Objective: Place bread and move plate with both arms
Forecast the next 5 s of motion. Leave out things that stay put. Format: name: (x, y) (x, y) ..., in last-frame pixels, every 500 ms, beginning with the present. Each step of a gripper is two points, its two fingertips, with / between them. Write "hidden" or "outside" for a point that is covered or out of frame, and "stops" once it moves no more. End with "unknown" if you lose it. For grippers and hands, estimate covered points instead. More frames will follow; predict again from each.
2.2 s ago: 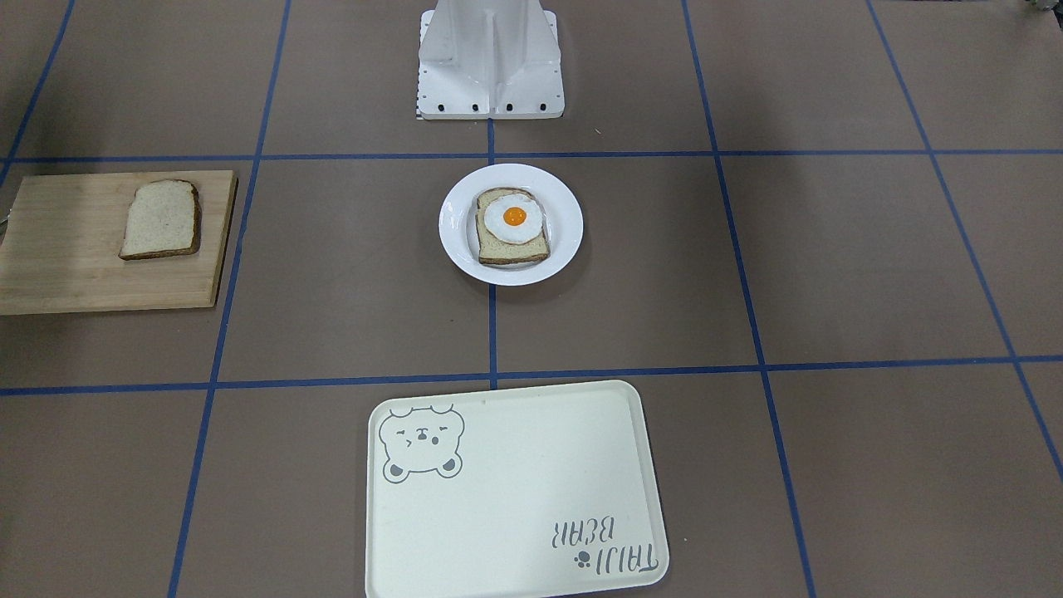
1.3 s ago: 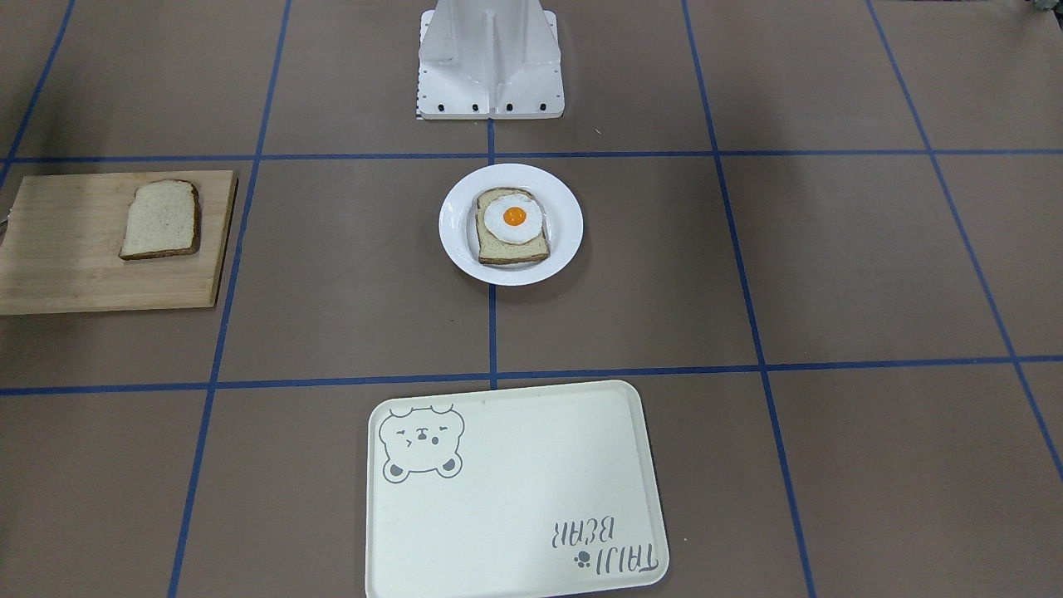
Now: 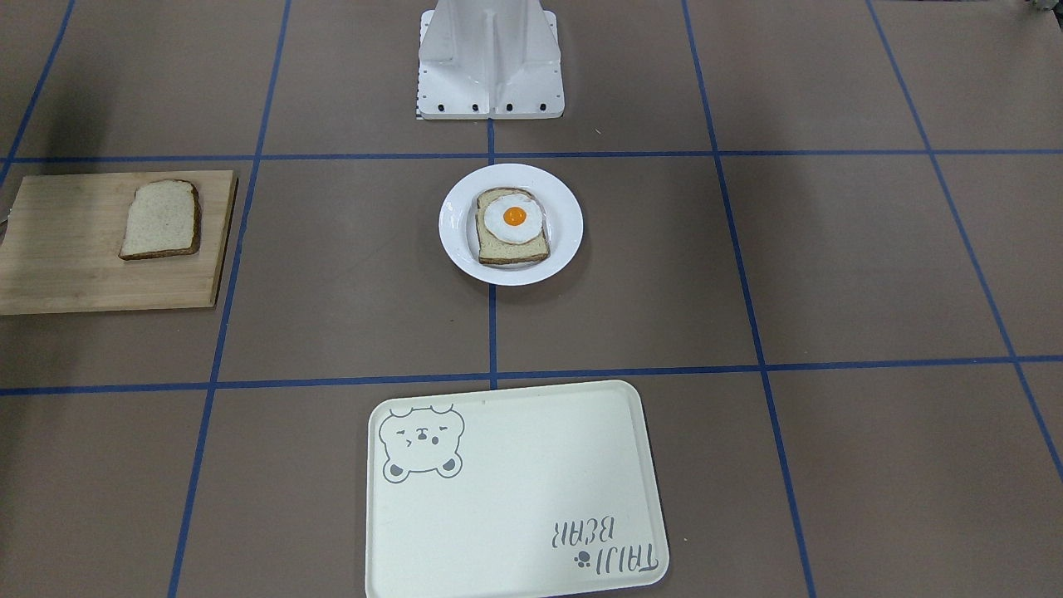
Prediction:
plain bread slice: (161, 219) (161, 219) (161, 219) (161, 219) (161, 219) (162, 219) (167, 216) (151, 205) (177, 207) (257, 227) (382, 225)
robot's right gripper: outside (56, 217)/(0, 231) (123, 229)/(76, 238) (136, 240)/(101, 246) (143, 243)/(112, 248) (147, 242)/(126, 246) (138, 241)/(136, 241) (124, 228)/(122, 229) (102, 210)/(101, 211) (198, 242)/(197, 243) (351, 244)/(350, 245)

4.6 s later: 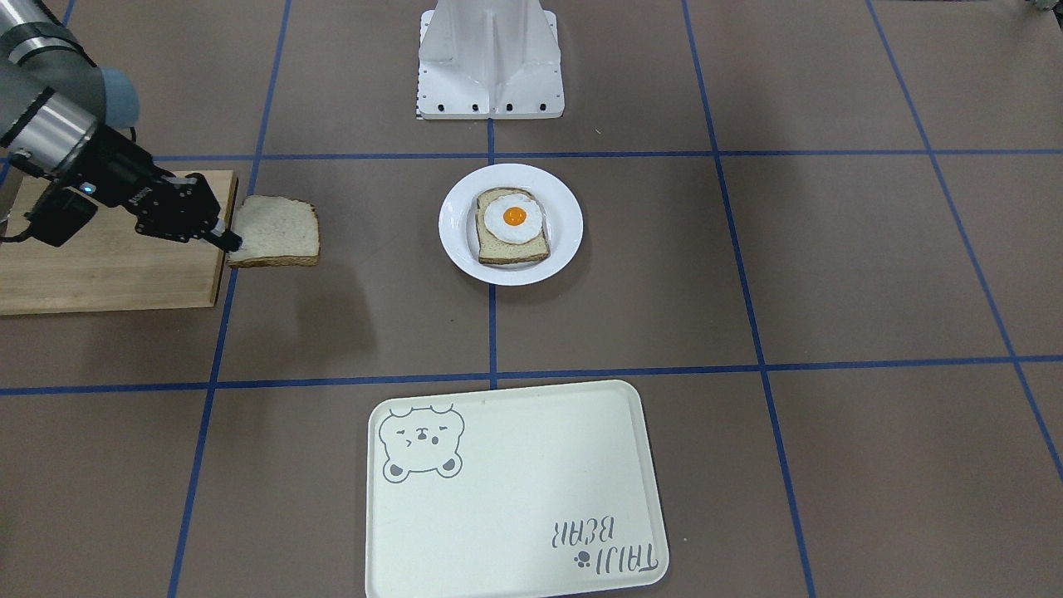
plain bread slice: (274, 231) (412, 223) (484, 209) (516, 205) (514, 214) (512, 222) stops
robot's left gripper: outside outside outside outside outside outside outside outside/(1021, 162) (957, 195)/(904, 161) (877, 188)/(839, 157) (769, 198)/(735, 172)
robot's right gripper: (237, 247)/(235, 248) (378, 241)/(377, 242) (473, 222)/(472, 223) (491, 212)/(489, 213) (480, 231)/(479, 231) (497, 234)/(468, 245) (459, 242)/(403, 258) (283, 299)/(210, 306) (45, 306)/outside outside outside

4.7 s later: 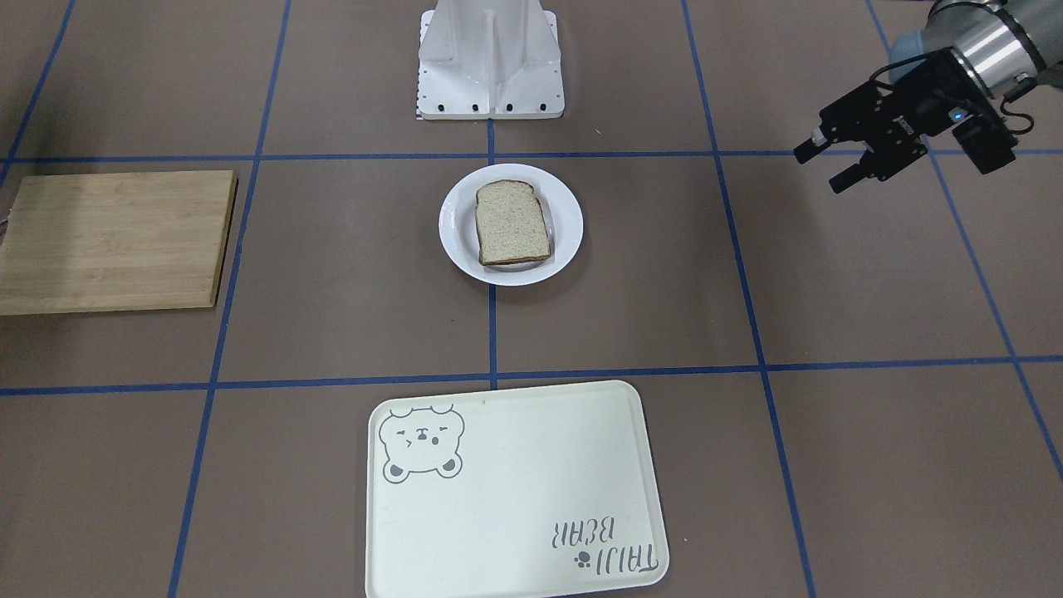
plain bread slice: (512, 223) (512, 223) (512, 223) (512, 223) (511, 223) (508, 223) (505, 224) (501, 223) (490, 221) (464, 222) (471, 302)
white round plate: (510, 224) (510, 224) (510, 224) (510, 224) (509, 224) (506, 225) (504, 226) (500, 225) (490, 223) (464, 224) (468, 301)
bread slice with fried egg: (512, 228) (512, 228) (512, 228) (512, 228) (511, 228) (509, 228) (506, 229) (503, 228) (492, 226) (466, 227) (472, 303)
robot's left gripper: (832, 189)/(798, 161) (713, 205)/(680, 180) (636, 215)/(608, 194) (601, 226)/(577, 210) (587, 220)/(571, 210) (581, 218)/(566, 209) (562, 214)/(550, 206) (556, 213)/(549, 209) (543, 202)/(541, 200) (518, 196)/(517, 195) (516, 248)/(515, 247)

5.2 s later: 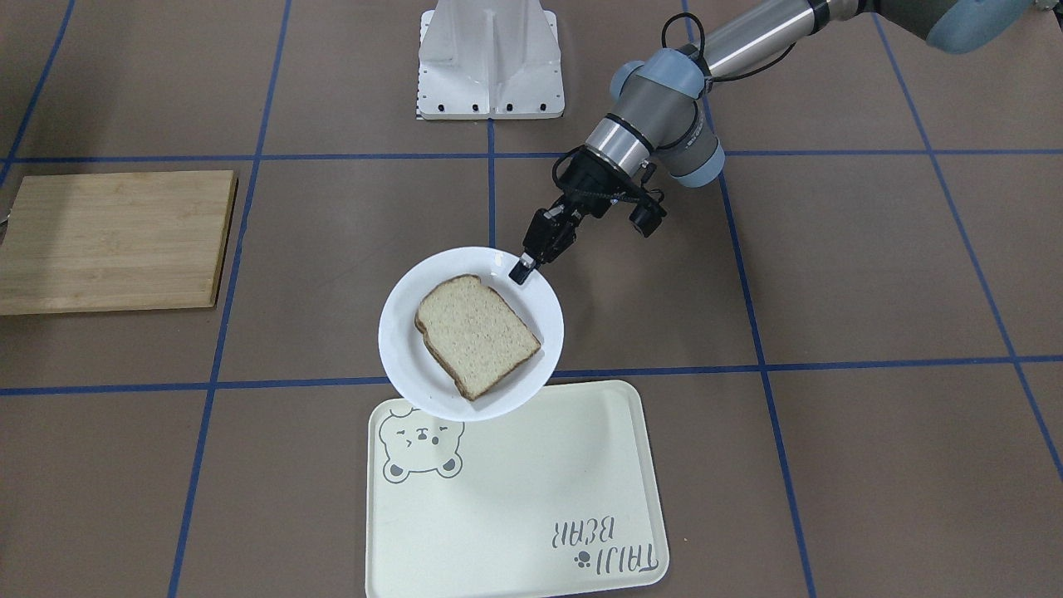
plain bread slice: (477, 336) (512, 459) (520, 490) (524, 505) stops
white round plate: (472, 334) (509, 454) (517, 481) (520, 492) stops
bread slice with fried egg: (477, 336) (511, 456) (517, 483) (518, 495) stops
robot's left gripper: (517, 285)/(515, 285) (539, 392)/(538, 393) (542, 421)/(540, 422) (548, 412)/(530, 423) (557, 365)/(525, 370) (586, 298)/(534, 292) (688, 261)/(624, 251) (896, 273)/(820, 257) outside/(1014, 229) outside outside

